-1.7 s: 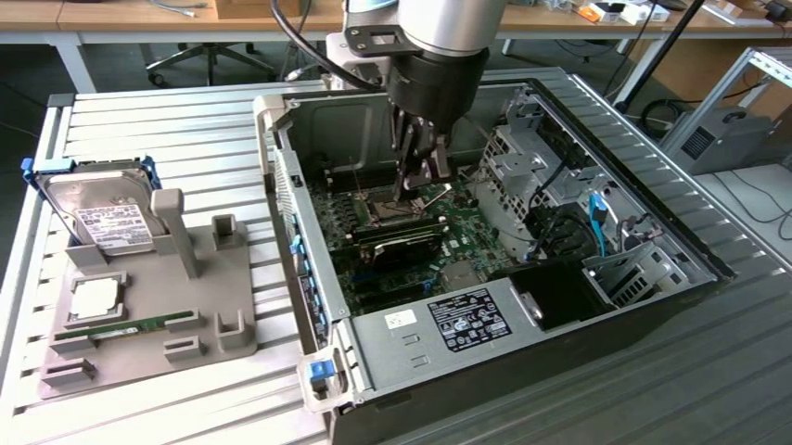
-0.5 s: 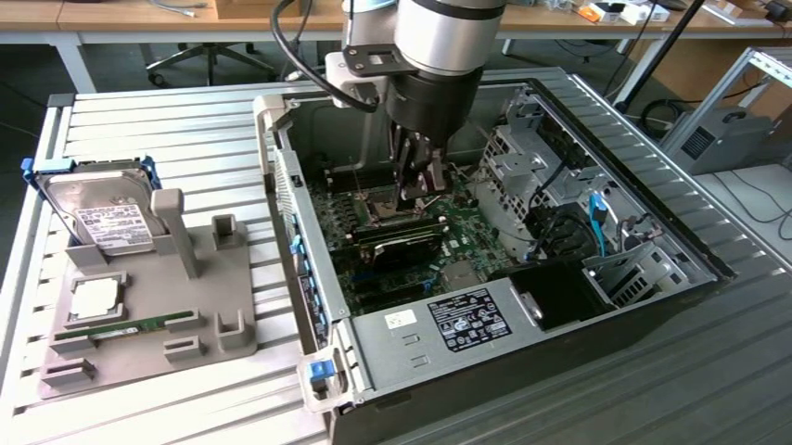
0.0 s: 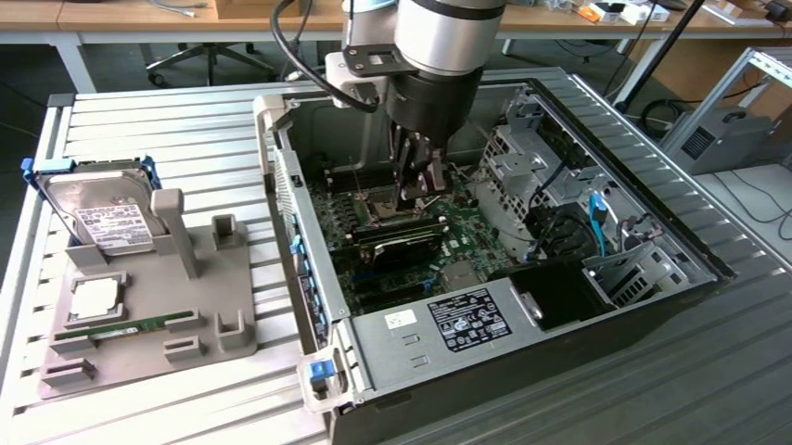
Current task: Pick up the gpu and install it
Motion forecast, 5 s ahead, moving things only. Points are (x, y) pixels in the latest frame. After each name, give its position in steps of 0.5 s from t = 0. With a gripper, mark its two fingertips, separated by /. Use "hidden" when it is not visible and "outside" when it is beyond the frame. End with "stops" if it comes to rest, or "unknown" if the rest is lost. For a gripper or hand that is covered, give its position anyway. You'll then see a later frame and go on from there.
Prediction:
gripper: (402, 202)/(402, 203) (401, 206)/(401, 207) (400, 209)/(400, 210) (398, 215)/(398, 215) (396, 222)/(396, 223) (395, 226)/(395, 227) (393, 226)/(393, 227) (389, 226)/(389, 227) (385, 230)/(385, 231) stops

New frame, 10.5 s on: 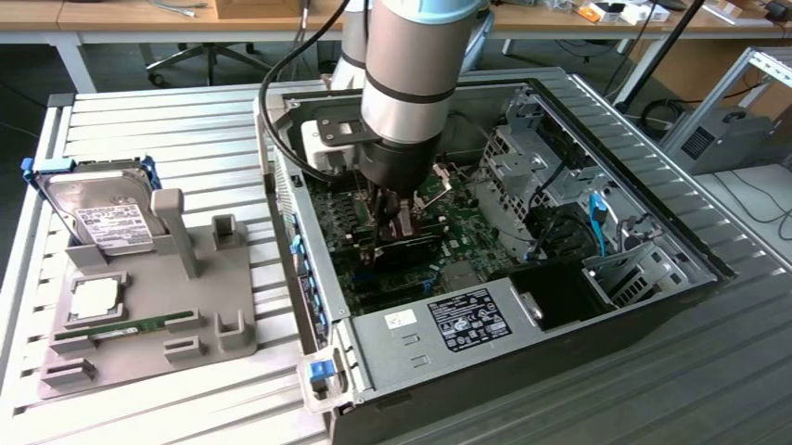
gripper: (378, 239)/(378, 239) (378, 239)/(378, 239) (378, 239)/(378, 239) (379, 232)/(379, 233) (381, 221)/(382, 222) (384, 211)/(384, 211) (386, 200)/(386, 200) (386, 196)/(387, 197) (388, 196)/(388, 196) (396, 194)/(396, 195) (405, 193)/(405, 193)

